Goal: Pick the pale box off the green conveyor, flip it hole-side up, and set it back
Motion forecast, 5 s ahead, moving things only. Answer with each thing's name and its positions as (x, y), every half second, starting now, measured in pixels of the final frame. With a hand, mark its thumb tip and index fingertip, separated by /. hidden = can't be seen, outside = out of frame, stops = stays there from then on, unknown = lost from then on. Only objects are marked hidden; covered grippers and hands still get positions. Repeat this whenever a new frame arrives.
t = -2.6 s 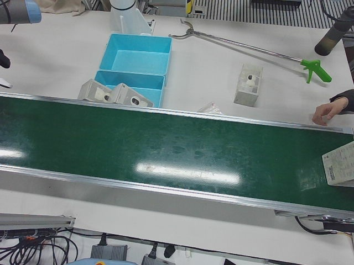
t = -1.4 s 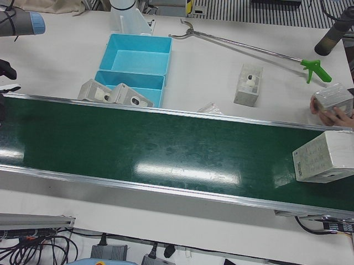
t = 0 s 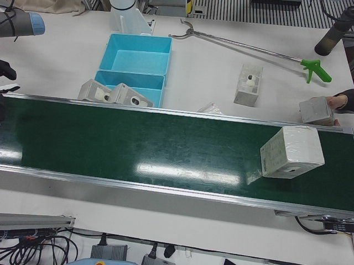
large pale plastic-wrapped box: (291, 152) (277, 150) (262, 149) (247, 147) (235, 146) (223, 144) (208, 142) (189, 140) (175, 139) (163, 137) (151, 136)
small pale plastic-wrapped box: (316, 112) (317, 112) (317, 113) (318, 114) (319, 115) (321, 116) (322, 116) (323, 115) (324, 114) (325, 116) (326, 118)
human hand on the right: (326, 101)/(309, 103) (324, 100)/(308, 103) (323, 100)/(306, 104) (321, 99)/(305, 104) (326, 104)/(308, 105) (331, 108)/(310, 105) (330, 108)/(309, 105) (324, 103)/(305, 104) (326, 102)/(302, 107) (325, 103)/(304, 109) (325, 103)/(306, 112)

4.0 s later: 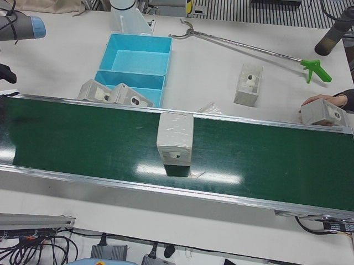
large pale plastic-wrapped box: (175, 139) (164, 137) (152, 136) (140, 135) (127, 133) (114, 132) (99, 130) (85, 128) (72, 127) (64, 126) (53, 125)
small pale plastic-wrapped box: (324, 114) (325, 116) (326, 117) (326, 119) (322, 115) (318, 113) (314, 116) (310, 119) (309, 122) (317, 124) (320, 127)
human hand on the right: (326, 102)/(301, 107) (325, 103)/(304, 109) (325, 103)/(306, 112) (324, 103)/(308, 115) (325, 104)/(302, 113) (326, 105)/(299, 112) (327, 110)/(304, 112) (327, 115)/(309, 113) (329, 119)/(314, 114) (335, 120)/(318, 118) (338, 122)/(319, 121)

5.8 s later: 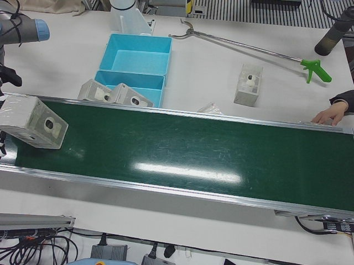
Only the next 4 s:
large pale plastic-wrapped box: (32, 122) (27, 120) (22, 117) (44, 95) (73, 69) (95, 52) (107, 49) (132, 73) (174, 133)
small pale plastic-wrapped box: (318, 129) hidden hidden hidden hidden hidden hidden (336, 115) hidden
left white and black robot hand: (25, 100)/(6, 145) (27, 100)/(16, 141) (29, 100)/(27, 138) (45, 82)/(49, 110) (64, 59)/(73, 76) (80, 45)/(91, 56) (91, 40)/(99, 51) (96, 32)/(101, 52) (92, 18)/(96, 60)
human hand on the right: (334, 125)/(319, 125) (338, 126)/(323, 126) (342, 127)/(327, 128) (343, 128)/(329, 128) (344, 128)/(330, 128) (338, 119)/(327, 122) (323, 99)/(319, 106) (315, 90)/(315, 98) (316, 94)/(317, 102)

